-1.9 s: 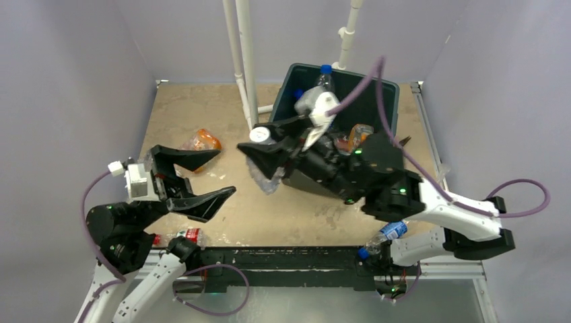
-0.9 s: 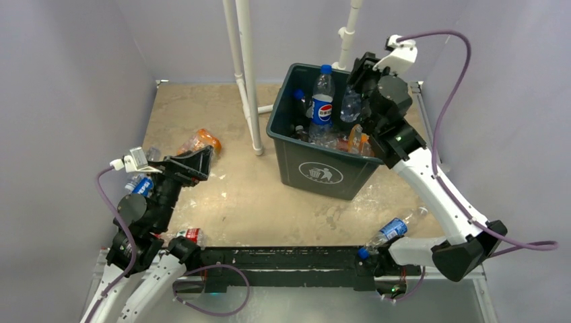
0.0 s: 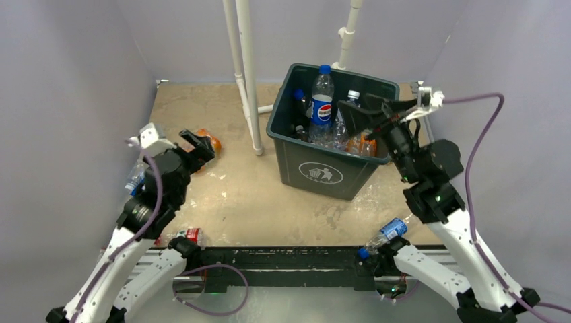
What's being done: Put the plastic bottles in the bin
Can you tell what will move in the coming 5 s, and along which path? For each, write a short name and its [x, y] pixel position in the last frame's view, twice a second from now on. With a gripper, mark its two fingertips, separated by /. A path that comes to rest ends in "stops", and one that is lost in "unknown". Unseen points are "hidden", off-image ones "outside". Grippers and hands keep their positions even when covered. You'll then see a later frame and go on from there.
robot's left gripper: [183, 152]/[207, 137] [182, 156]/[205, 137] [186, 156]/[199, 131] [186, 171]/[187, 146] [177, 178]/[174, 153] [179, 194]/[174, 169] [176, 187]/[172, 169] [173, 181]/[171, 175] [170, 175]/[169, 174] [184, 184]/[181, 159] [193, 176]/[193, 155]
robot's right gripper: [340, 100]/[364, 94] [332, 136]/[351, 121] [332, 145]/[349, 127] [341, 153]/[358, 134] [340, 153]/[357, 133] [342, 156]/[359, 136] [341, 159]/[357, 139] stops

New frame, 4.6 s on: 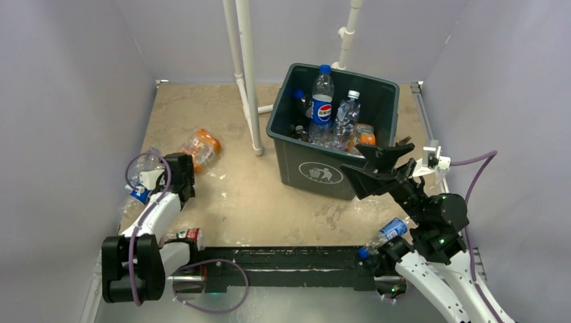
large crushed orange-label bottle: [200, 150] [201, 149] [204, 151] [210, 160] [217, 166] [224, 173] [221, 183] [220, 192] [221, 191] stops
robot's left gripper: [188, 184]/[187, 159] [194, 175]/[194, 155] [196, 170]/[196, 162] [196, 173]/[196, 170] [210, 184]/[210, 183] [202, 179]/[211, 161] [234, 143]/[243, 129] [234, 166]/[247, 154] [202, 166]/[221, 146] [197, 206]/[210, 182] [206, 209]/[214, 190]
robot's right gripper: [342, 162]/[356, 143] [342, 162]/[356, 143] [344, 164]/[358, 145] [347, 167]/[361, 147] [348, 168]/[361, 148] [342, 166]/[356, 148] [342, 166]/[355, 148] [344, 167]/[358, 148] [346, 169]/[359, 150] [348, 172]/[361, 153] [346, 174]/[358, 154]

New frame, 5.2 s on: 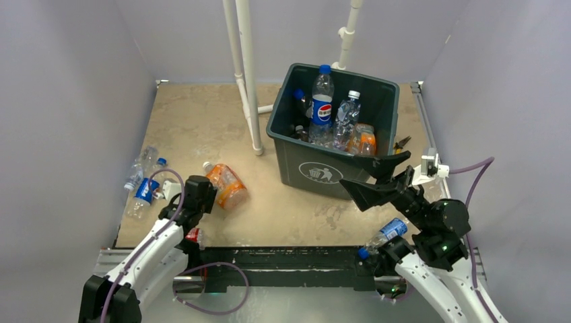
robot's left gripper: [212, 199]/[214, 190] [214, 195]/[214, 194] [207, 187]/[207, 186] [196, 205]/[211, 182] [189, 198]/[201, 174] [183, 210]/[192, 184] [182, 213]/[186, 187] [187, 214]/[191, 188] [195, 212]/[200, 187] [207, 208]/[213, 187] [217, 198]/[219, 192]
robot's right gripper: [341, 176]/[352, 155] [344, 176]/[356, 153] [335, 173]/[345, 146] [319, 150]/[328, 122] [227, 185]/[246, 158] [224, 189]/[244, 170] [215, 180]/[236, 163] [214, 180]/[232, 164] [224, 199]/[241, 182] [225, 208]/[241, 190] [231, 220]/[248, 203]

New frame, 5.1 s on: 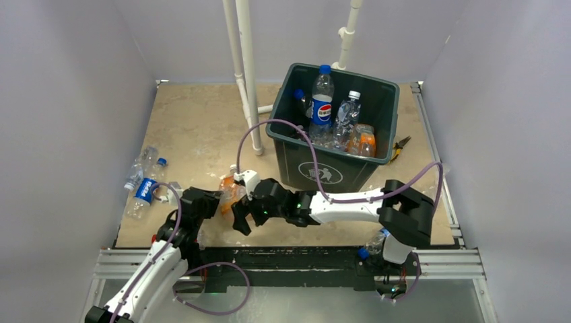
large crushed orange-label bottle: [233, 191] [236, 191] [238, 191] [238, 190] [238, 190] [238, 190] [239, 191] [239, 194] [234, 206] [227, 222] [231, 239]
dark green bin: [332, 130] [333, 130] [333, 130] [333, 130] [334, 130] [334, 129] [335, 128] [339, 127] [341, 127] [344, 126] [347, 126]
robot's left gripper: [218, 198]/[220, 193] [213, 200]/[222, 184] [212, 193]/[223, 180] [219, 203]/[227, 194] [221, 201]/[227, 194] [222, 200]/[227, 194] [222, 200]/[227, 194] [222, 207]/[233, 196] [207, 188]/[220, 174] [168, 164]/[181, 148] [166, 164]/[180, 150]
robot's right gripper: [235, 225]/[252, 208] [241, 209]/[263, 202] [257, 210]/[277, 216] [251, 208]/[268, 219] [248, 205]/[261, 218] [241, 201]/[252, 213] [238, 201]/[247, 210] [246, 209]/[255, 216] [242, 223]/[250, 224] [231, 239]/[237, 228] [253, 264]/[254, 244]

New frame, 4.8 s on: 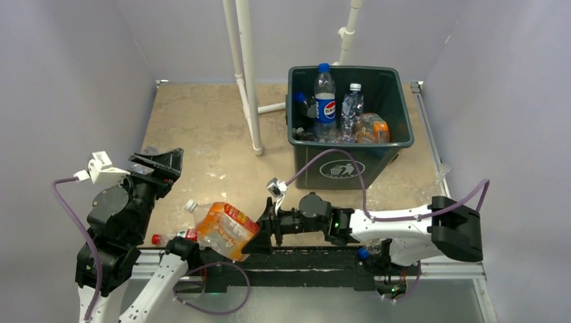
large crushed orange-label bottle: [225, 229] [245, 259] [278, 185] [280, 172] [275, 172] [271, 162] [267, 152] [308, 103] [361, 102] [364, 107] [369, 113]
robot's left gripper: [166, 165]/[180, 149] [158, 148]/[173, 139] [177, 97]/[195, 111] [234, 83]/[232, 120] [239, 98]/[229, 139] [251, 117]/[242, 142] [251, 122]/[247, 134] [321, 51]/[323, 60] [359, 67]/[368, 74] [378, 69]/[387, 76] [367, 88]/[392, 105]
robot's right gripper: [242, 250]/[247, 234] [274, 276]/[266, 248] [292, 216]/[293, 185] [299, 210]/[302, 178] [285, 210]/[290, 179] [271, 208]/[278, 178] [273, 203]/[282, 174] [373, 153]/[381, 128] [387, 149]/[399, 135] [378, 157]/[390, 138] [375, 165]/[384, 142]

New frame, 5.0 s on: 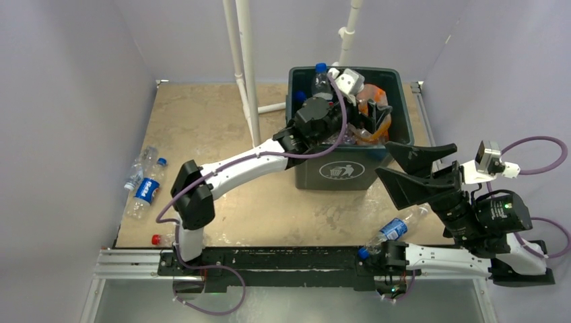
clear bottle with white cap: [352, 115] [353, 114] [354, 112] [355, 112] [355, 112] [359, 112] [362, 111] stops
large crushed orange-label bottle: [369, 113] [359, 127] [348, 141] [348, 141] [348, 141] [350, 140] [350, 138] [349, 134] stops
robot's left gripper: [365, 89]/[391, 106] [302, 45]/[330, 66] [258, 95]/[291, 100] [266, 107]/[299, 113] [286, 110]/[304, 114] [288, 103]/[291, 103] [287, 92]/[295, 93] [224, 88]/[262, 84] [160, 140]/[191, 131] [161, 153]/[188, 150] [139, 167]/[164, 162]
robot's right gripper: [375, 165]/[384, 142] [364, 146]/[379, 129] [333, 128]/[363, 125] [316, 135]/[352, 131] [322, 136]/[357, 133] [326, 140]/[361, 137] [331, 144]/[365, 141] [328, 145]/[359, 139] [293, 167]/[321, 146] [287, 184]/[309, 159] [286, 193]/[305, 166]

